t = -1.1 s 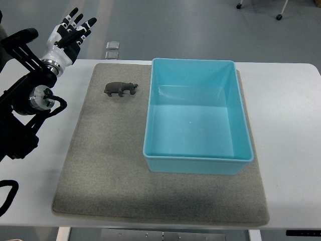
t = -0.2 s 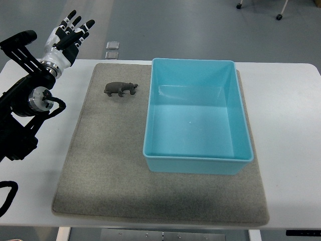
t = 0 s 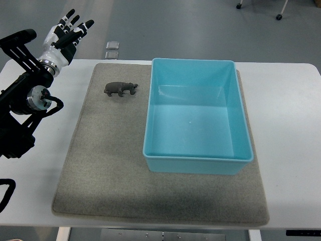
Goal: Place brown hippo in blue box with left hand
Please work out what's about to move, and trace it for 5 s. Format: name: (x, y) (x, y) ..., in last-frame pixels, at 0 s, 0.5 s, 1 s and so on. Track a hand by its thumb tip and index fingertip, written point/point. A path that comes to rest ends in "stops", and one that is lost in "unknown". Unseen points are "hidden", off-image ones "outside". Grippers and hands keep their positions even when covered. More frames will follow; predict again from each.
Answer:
black and white robot hand: (93, 22)/(74, 10) (104, 38)/(85, 10) (108, 51)/(97, 18) (115, 77)/(118, 37) (118, 91)/(126, 51) (115, 97)/(128, 62) (115, 96)/(126, 66) (116, 93)/(126, 71) (118, 92)/(126, 75) (117, 93)/(125, 80) (117, 90)/(124, 80)

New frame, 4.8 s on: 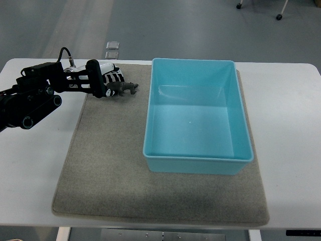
brown toy hippo: (121, 88) (121, 81) (147, 45) (188, 71) (199, 109) (197, 122) (195, 127) stops
black and white robot hand: (117, 93)/(123, 82) (117, 86)/(124, 77) (141, 51)/(150, 38) (180, 76)/(192, 65) (191, 113)/(204, 104) (190, 124)/(202, 117) (191, 118)/(210, 97) (183, 83)/(196, 44) (146, 36)/(134, 1) (103, 21)/(80, 2) (93, 27)/(70, 13)

